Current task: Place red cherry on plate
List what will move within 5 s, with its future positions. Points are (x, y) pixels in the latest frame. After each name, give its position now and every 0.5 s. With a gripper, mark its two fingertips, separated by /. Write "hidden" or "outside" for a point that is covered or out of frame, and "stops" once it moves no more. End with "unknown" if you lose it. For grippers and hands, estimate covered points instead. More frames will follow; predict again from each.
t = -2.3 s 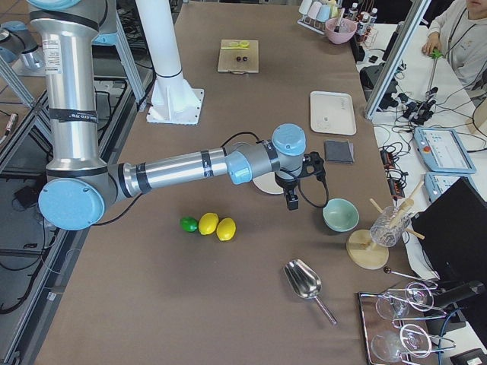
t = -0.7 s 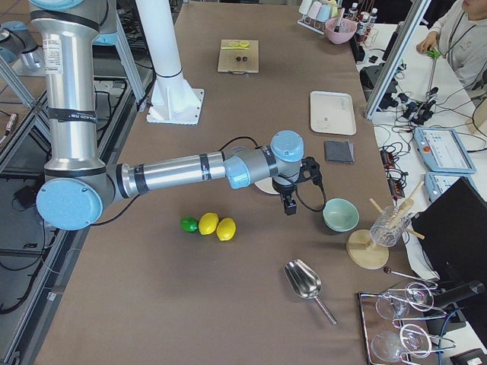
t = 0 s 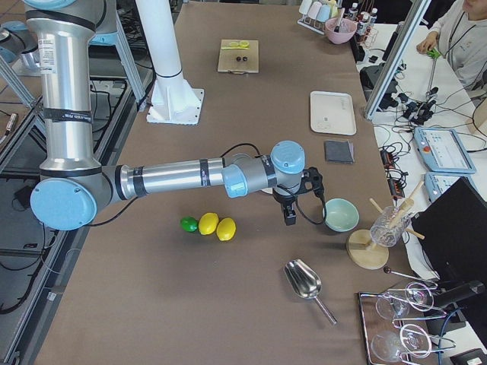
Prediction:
round white plate: (275, 178) (275, 178) (275, 178) (275, 178) (275, 178) (275, 175) (275, 171) (274, 162) (268, 135) (263, 111) (258, 109)
robot's left gripper: outside outside outside (269, 0)/(268, 3) (263, 6)/(263, 9) (259, 11)/(259, 13) (258, 12)/(259, 15) (257, 16)/(259, 18) (249, 30)/(251, 35) (245, 42)/(246, 49) (246, 51)/(246, 57)
robot's right gripper: (280, 196)/(287, 220) (281, 198)/(287, 222) (279, 197)/(286, 221) (271, 194)/(277, 219) (271, 183)/(275, 205) (277, 181)/(280, 198) (279, 185)/(281, 195) (282, 182)/(282, 182) (281, 152)/(281, 153) (263, 126)/(263, 126) (253, 117)/(253, 118)

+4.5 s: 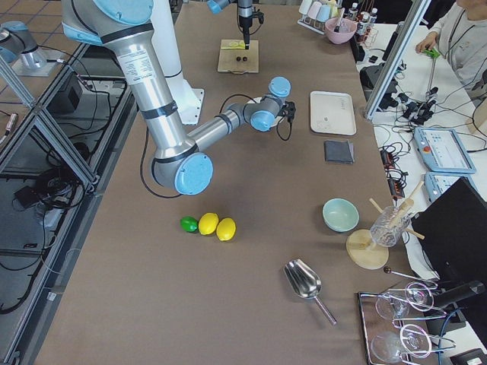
round white plate: (263, 111) (258, 109) (253, 107) stops
dark red cherry: (245, 59) (245, 59) (245, 59) (245, 59) (245, 59) (246, 61) (248, 64) (251, 76) (254, 91) (256, 105) (256, 105)
dark red cherry: (238, 59) (238, 59) (238, 59) (238, 59) (238, 60) (239, 62) (241, 65) (243, 77) (246, 92) (249, 105) (249, 105)
robot's left gripper: (245, 41)/(247, 48) (246, 50)/(246, 57) (246, 53)/(246, 59) (245, 56)/(245, 61) (245, 58)/(245, 60) (245, 56)/(245, 56) (249, 64)/(250, 65) (252, 84)/(253, 85) (254, 97)/(255, 98) (258, 90)/(261, 95) (266, 54)/(267, 62)
robot's right gripper: (264, 127)/(264, 128) (253, 118)/(253, 118) (248, 115)/(248, 116) (247, 115)/(247, 115) (252, 107)/(251, 113) (265, 104)/(263, 120) (276, 125)/(275, 143) (275, 152)/(276, 171) (274, 158)/(276, 177) (275, 158)/(276, 177) (282, 159)/(283, 179)

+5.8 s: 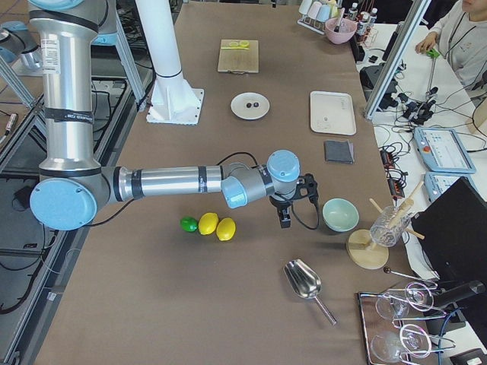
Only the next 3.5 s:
robot's right gripper: (278, 199)/(283, 222) (275, 219)/(280, 245) (279, 216)/(284, 243) (278, 211)/(283, 238) stops

